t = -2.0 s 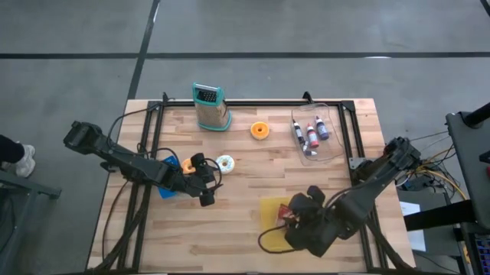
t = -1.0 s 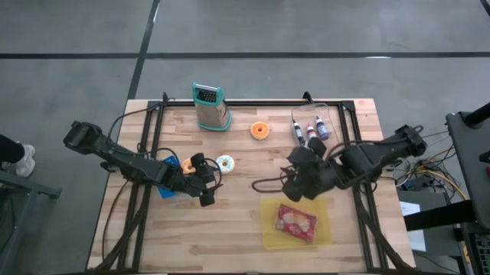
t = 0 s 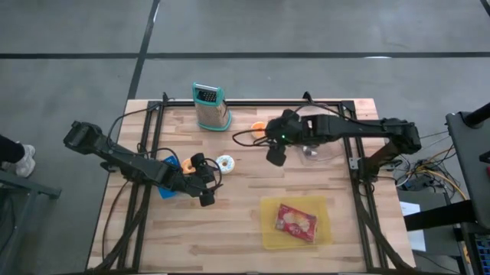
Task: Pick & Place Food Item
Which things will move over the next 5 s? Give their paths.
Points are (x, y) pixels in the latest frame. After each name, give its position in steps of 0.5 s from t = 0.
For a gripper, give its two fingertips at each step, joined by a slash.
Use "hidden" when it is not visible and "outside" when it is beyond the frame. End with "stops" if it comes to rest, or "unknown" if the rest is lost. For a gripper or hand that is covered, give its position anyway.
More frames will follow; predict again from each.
robot's right gripper: (267, 142)/(270, 134) (260, 141)/(263, 133) (257, 145)/(260, 138) (253, 134)/(257, 128) (252, 134)/(256, 128) (255, 137)/(260, 131) (257, 136)/(260, 132) (258, 135)/(259, 134) (257, 132)/(257, 132) (254, 124)/(255, 123) (253, 137)/(253, 136)

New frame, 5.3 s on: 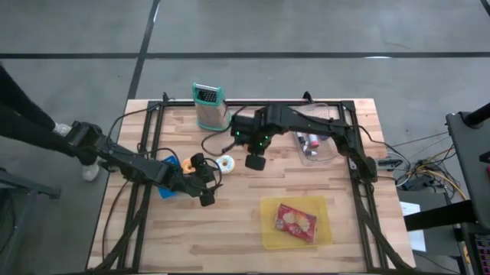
robot's left gripper: (219, 171)/(223, 185) (219, 171)/(223, 185) (223, 168)/(227, 183) (228, 175)/(232, 189) (239, 180)/(239, 194) (244, 178)/(243, 190) (246, 166)/(248, 176) (251, 169)/(250, 179) (252, 174)/(250, 183) stops
robot's right gripper: (253, 150)/(253, 149) (256, 180)/(256, 178) (259, 193)/(259, 192) (258, 189)/(258, 188) (262, 190)/(262, 189) (261, 186)/(261, 185) stops

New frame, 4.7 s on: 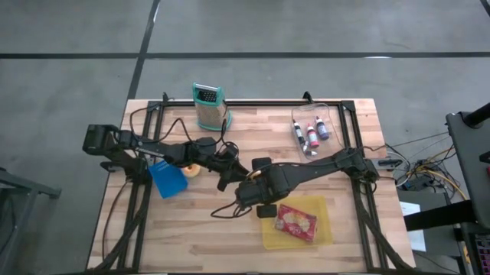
robot's right gripper: (258, 187)/(258, 186) (258, 187)/(258, 186) (257, 187)/(256, 186) (253, 190)/(253, 189) (255, 193)/(255, 186) (254, 195)/(255, 184) (254, 194)/(255, 184) (261, 198)/(261, 188) (262, 196)/(261, 186) (267, 181)/(267, 171) (278, 179)/(278, 170)

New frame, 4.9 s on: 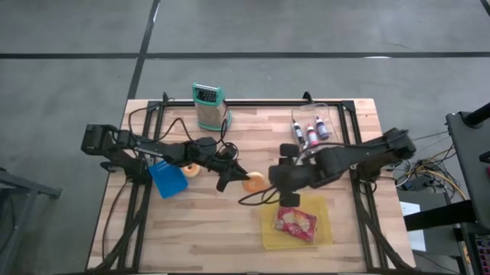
orange donut: (253, 182) (253, 183) (247, 182) (222, 166) (194, 163) (175, 167) (165, 171) (168, 178) (169, 180) stops
robot's left gripper: (250, 178)/(249, 180) (249, 177)/(249, 179) (245, 178)/(245, 180) (216, 158)/(217, 159) (188, 159)/(190, 160) (160, 156)/(163, 157) (162, 166)/(164, 167) (167, 172)/(170, 174) (168, 174)/(170, 176) (171, 176)/(173, 177) (172, 177)/(174, 178)
robot's right gripper: (273, 180)/(274, 171) (286, 176)/(287, 168) (290, 177)/(290, 169) stops

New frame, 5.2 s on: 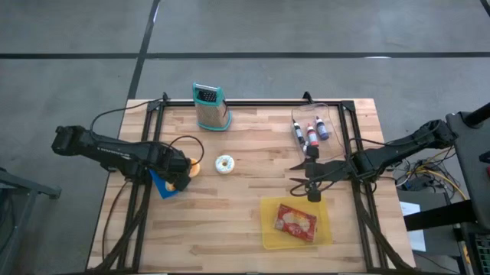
orange donut: (173, 181) (173, 181) (172, 181) (172, 180) (168, 178) (165, 175) (167, 177) stops
robot's left gripper: (172, 177)/(174, 178) (171, 177)/(173, 178) (169, 175)/(175, 179) (168, 174)/(177, 180) (168, 173)/(177, 180) (181, 158)/(189, 165) (191, 155)/(199, 163) (192, 158)/(201, 166) (191, 163)/(201, 167) (191, 169)/(201, 173) (191, 169)/(201, 174)

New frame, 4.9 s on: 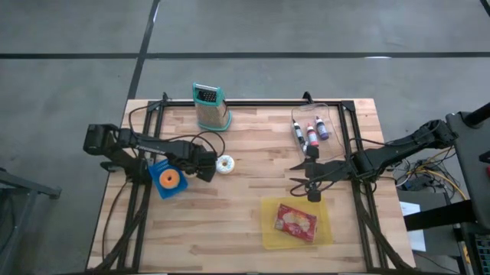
orange donut: (190, 167) (190, 167) (190, 167) hidden hidden hidden hidden hidden hidden hidden (170, 180)
robot's left gripper: (191, 169)/(201, 173) (193, 170)/(200, 173) (194, 171)/(198, 173) (196, 170)/(199, 172) (196, 164)/(199, 167) (183, 162)/(186, 164) (171, 163)/(175, 165) (169, 167)/(172, 170) (170, 174)/(173, 176) (172, 180)/(175, 183) (173, 183)/(176, 185)

